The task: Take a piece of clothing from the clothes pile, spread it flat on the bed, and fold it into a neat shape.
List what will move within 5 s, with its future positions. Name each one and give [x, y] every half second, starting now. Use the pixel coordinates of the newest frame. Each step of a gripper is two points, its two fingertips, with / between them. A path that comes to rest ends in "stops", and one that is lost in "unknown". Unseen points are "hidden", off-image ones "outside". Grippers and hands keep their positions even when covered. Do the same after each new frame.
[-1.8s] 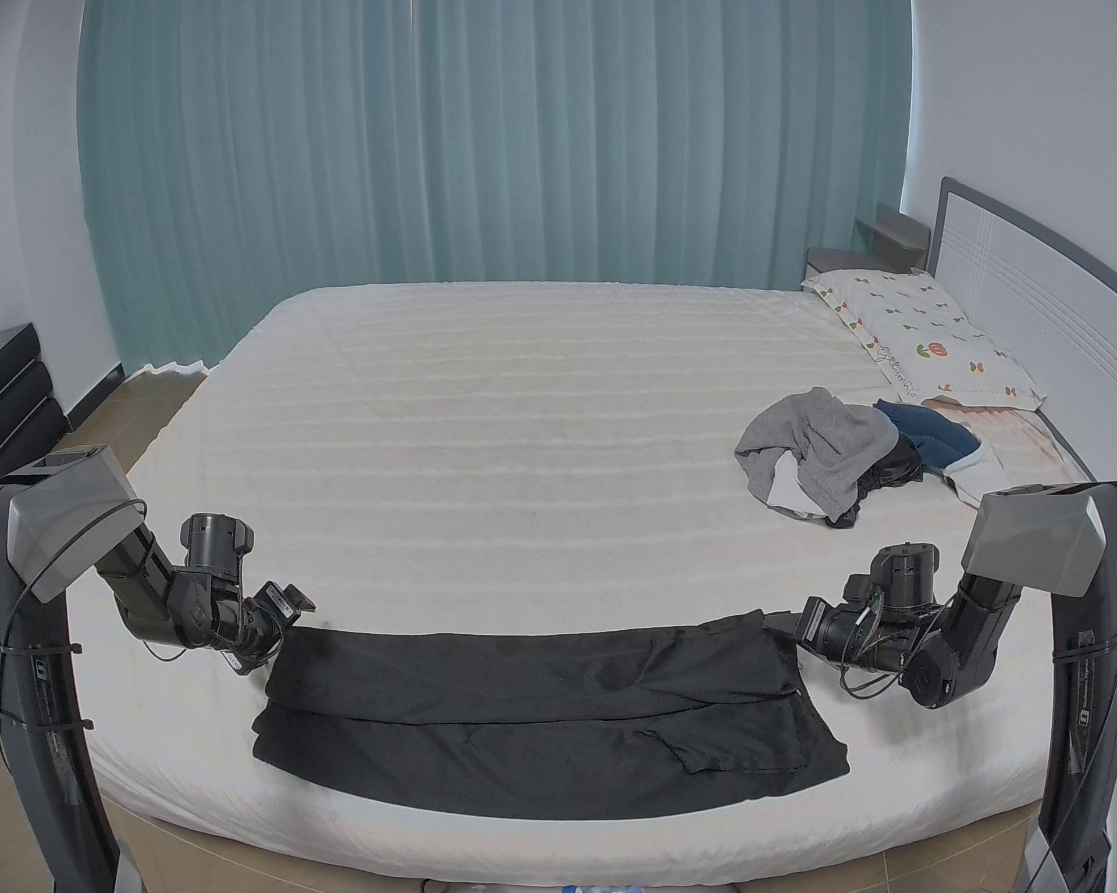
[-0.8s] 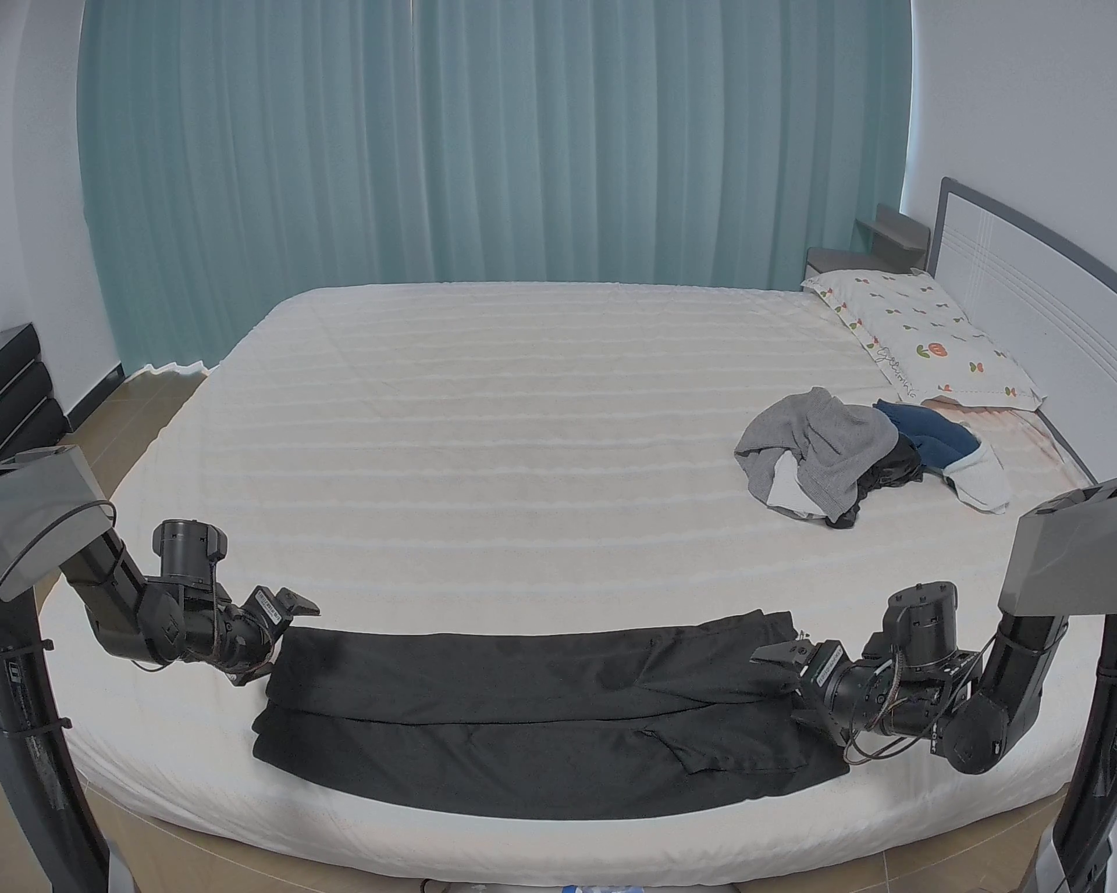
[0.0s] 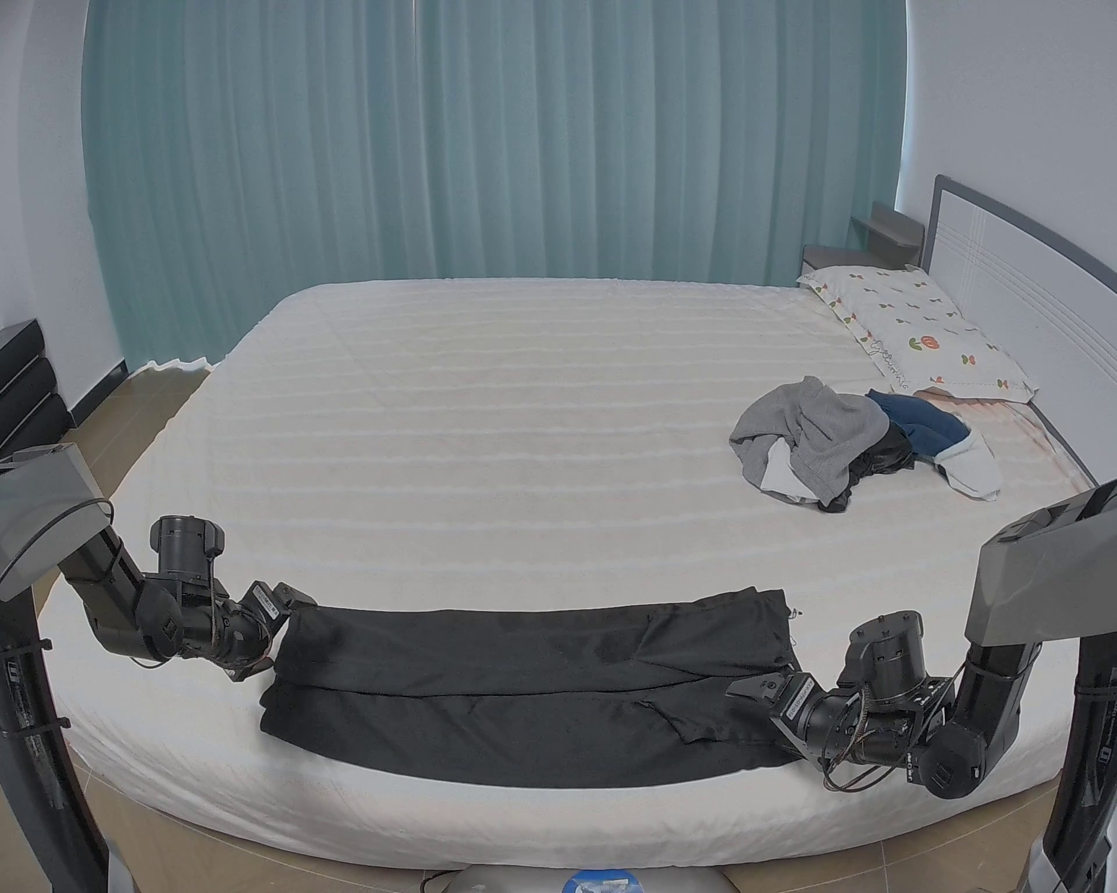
robot's left gripper: [273, 662]/[314, 607] [273, 661]/[314, 606] [273, 661]/[314, 606] [273, 661]/[314, 607] [273, 662]/[314, 607] [271, 664]/[316, 613] [275, 668]/[327, 627] [279, 653]/[336, 625] [285, 670]/[345, 649] [288, 675]/[349, 655] [269, 656]/[326, 626]
robot's right gripper: [733, 681]/[778, 732] [716, 687]/[766, 733] [718, 698]/[763, 737] [745, 721]/[748, 724] [727, 700]/[769, 738] [764, 632]/[801, 686] [801, 600]/[824, 661] [796, 628]/[820, 686] stops

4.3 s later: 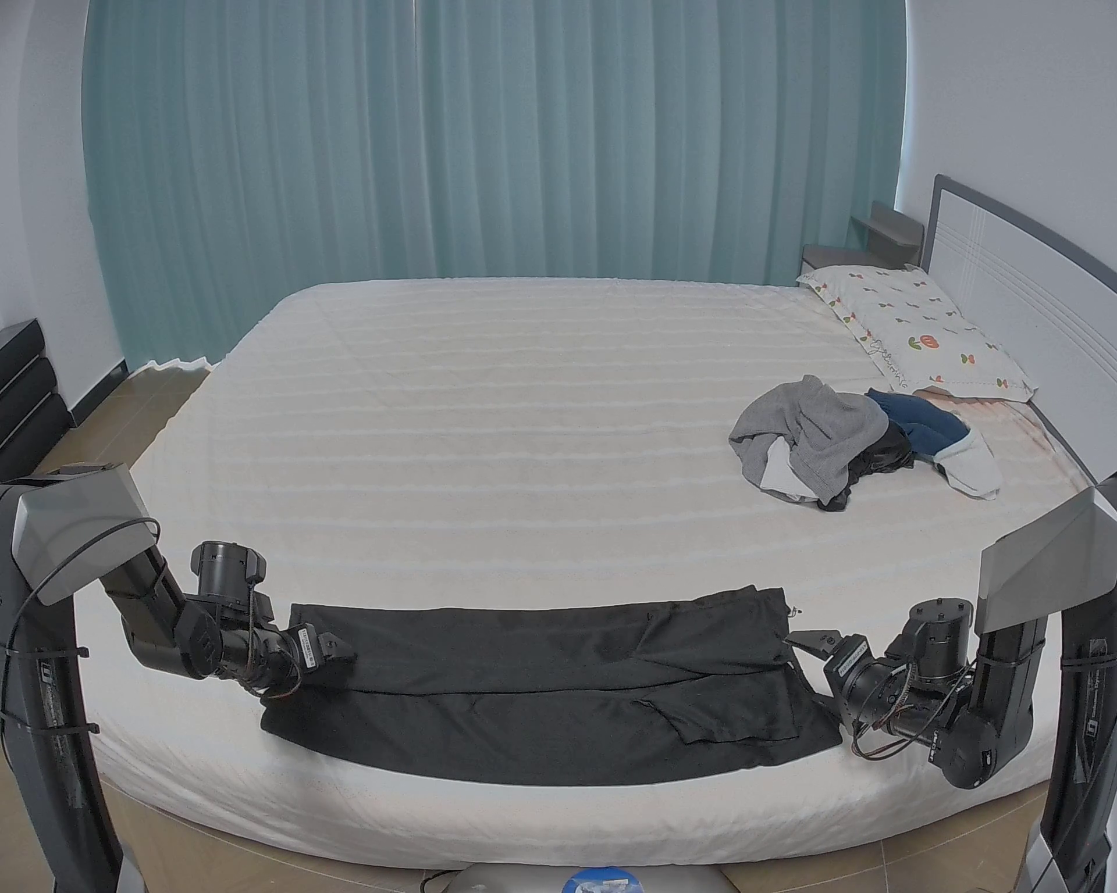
robot's left gripper: [289, 674]/[350, 654] [276, 665]/[335, 641] [271, 659]/[329, 628] [290, 646]/[312, 634] [283, 626]/[286, 624] [277, 621]/[280, 619] [275, 630]/[281, 626] [276, 651]/[329, 620] [285, 666]/[343, 645] [308, 667]/[324, 662] [302, 651]/[307, 648]

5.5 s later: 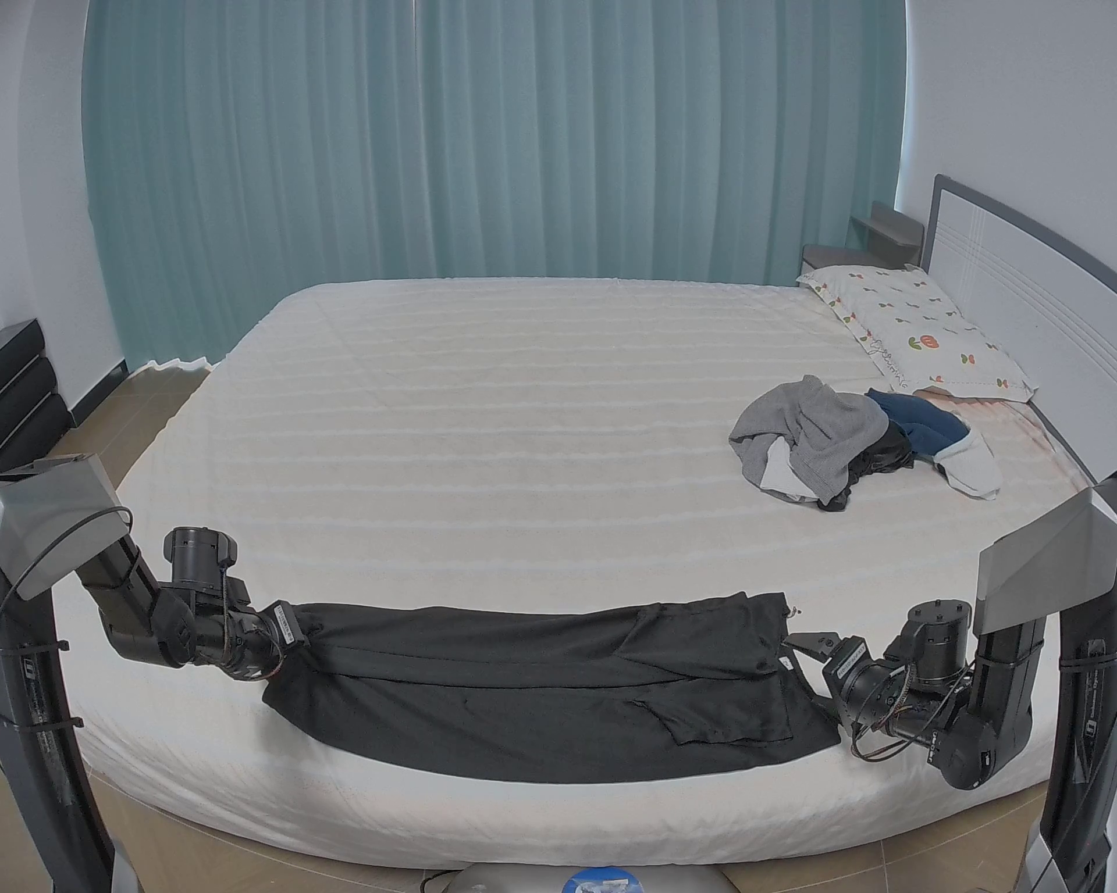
black trousers: [552, 687] [551, 678] [550, 670] [546, 663] [525, 668] [489, 671] [461, 678] [454, 682] [455, 682] [460, 682] [489, 682]
robot's left gripper: [301, 644]/[305, 642] [302, 637]/[306, 634] [306, 624]/[310, 620] [332, 611]/[337, 607] [396, 604]/[402, 601] [483, 604]/[490, 600] [524, 630]/[533, 626] [490, 648]/[565, 603] [433, 646]/[501, 588] [343, 635]/[384, 564] [332, 649]/[371, 580]

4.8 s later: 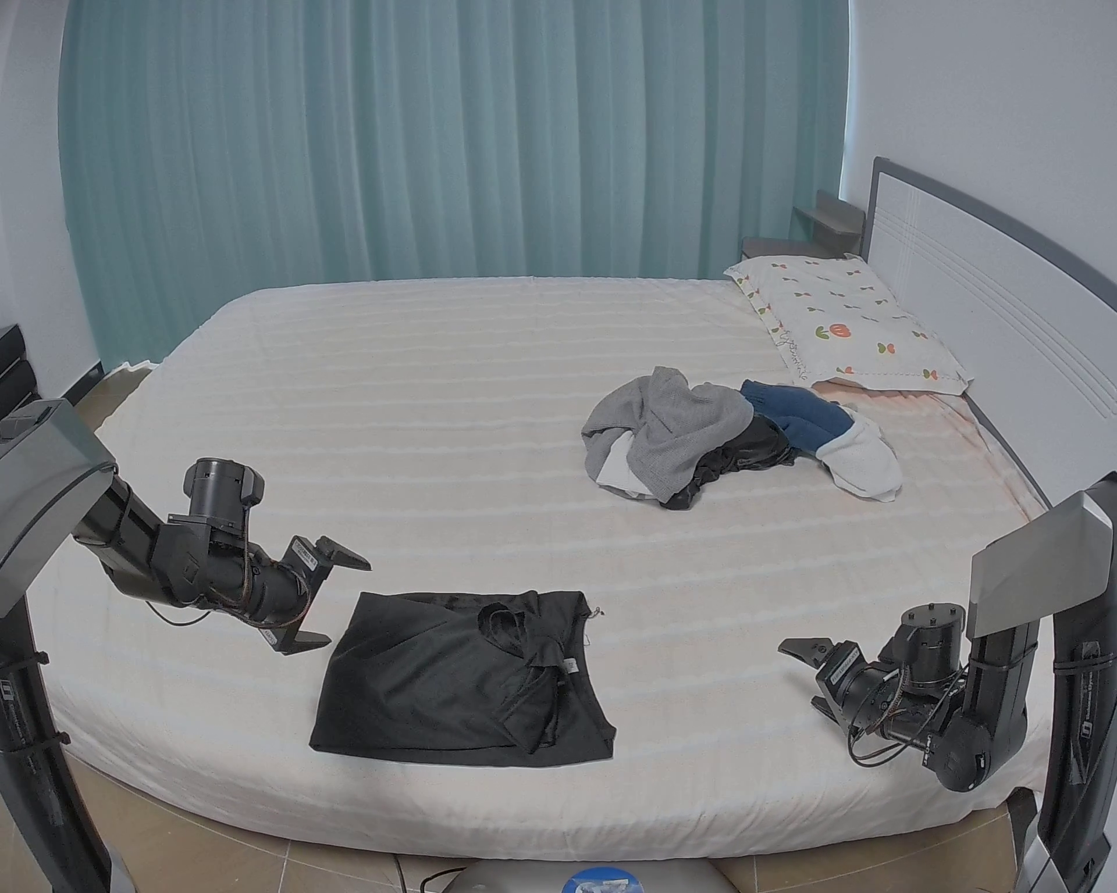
black trousers: [463, 682] [539, 682] [621, 682] [667, 685] [677, 687] stops
robot's right gripper: [784, 639]/[814, 692] [740, 653]/[793, 682] [674, 626]/[739, 654] [632, 597]/[699, 626] [683, 579]/[742, 613] [754, 562]/[805, 601] [774, 570]/[826, 611] [693, 609]/[753, 646] [731, 656]/[790, 691] [788, 669]/[844, 699] [803, 697]/[817, 702]

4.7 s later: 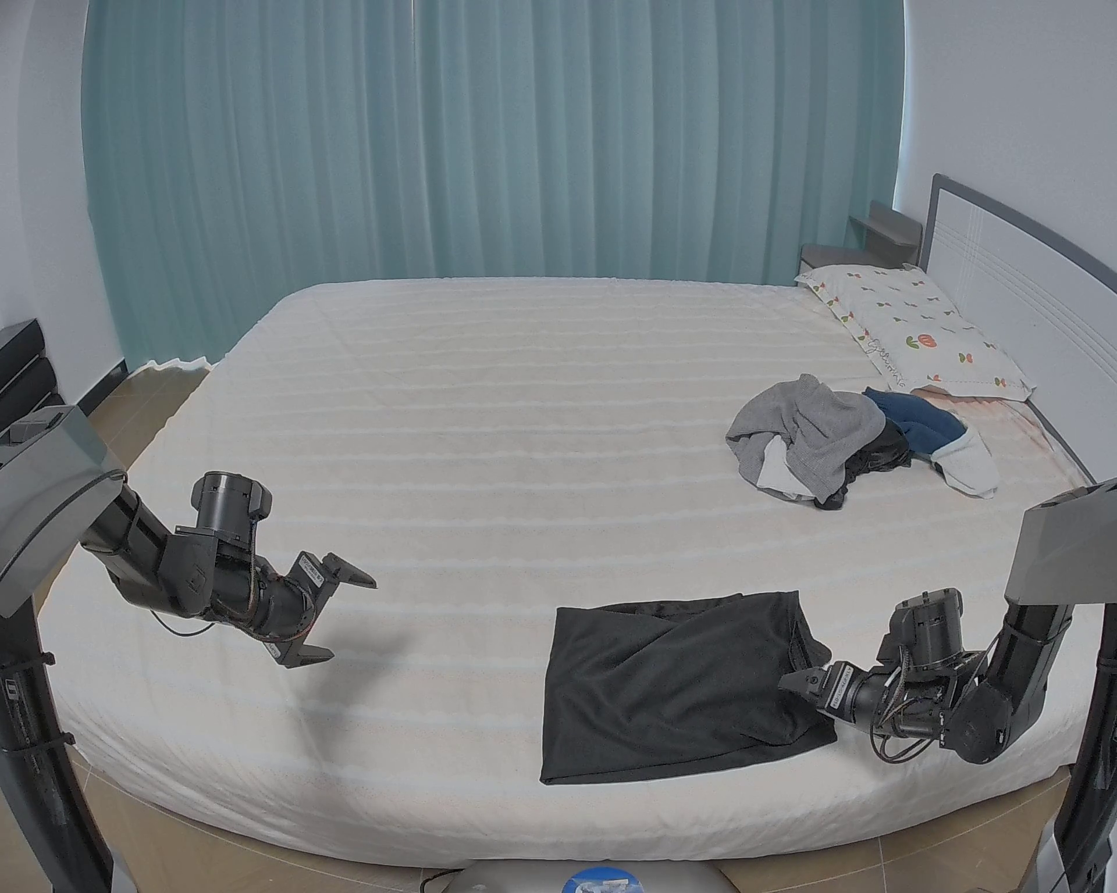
robot's right gripper: [785, 678]/[842, 705] [815, 709]/[818, 710] [830, 714]/[837, 716] [798, 637]/[853, 658] [774, 577]/[822, 611] [798, 582]/[800, 584] [800, 579]/[810, 587] [788, 601]/[832, 637] [795, 666]/[841, 686] [828, 710]/[831, 710] [832, 710]/[842, 712]

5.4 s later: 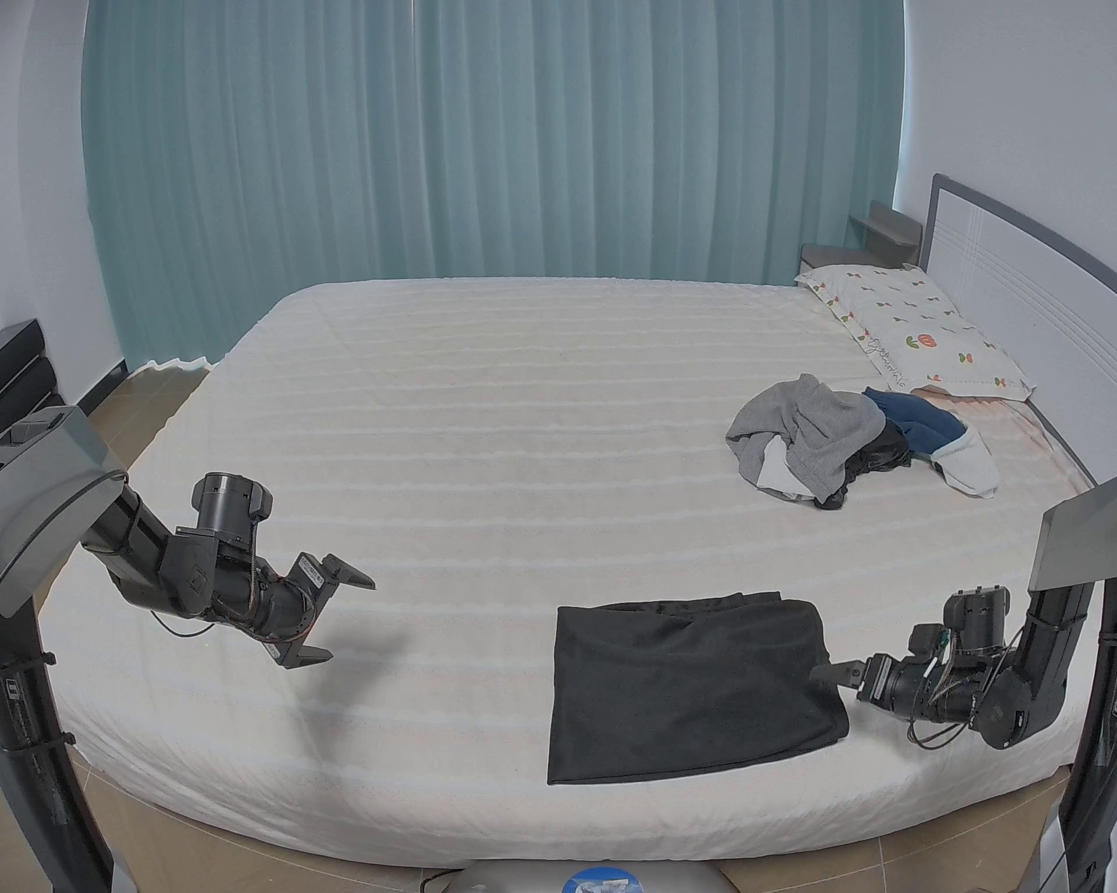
black trousers: [691, 689] [682, 689] [661, 690] [606, 697] [574, 702] stops
robot's left gripper: [331, 655]/[372, 588] [332, 652]/[372, 584] [350, 657]/[393, 589] [358, 660]/[405, 596] [389, 624]/[446, 575] [432, 630]/[493, 590] [451, 613]/[456, 610] [437, 611]/[440, 609] stops
robot's right gripper: [816, 656]/[860, 680] [821, 597]/[850, 644] [817, 609]/[846, 657] [814, 611]/[842, 657] [811, 622]/[841, 667] [810, 625]/[840, 670] [797, 623]/[829, 665] [730, 593]/[772, 634] [681, 581]/[727, 619] [680, 592]/[703, 610] [702, 598]/[704, 600]

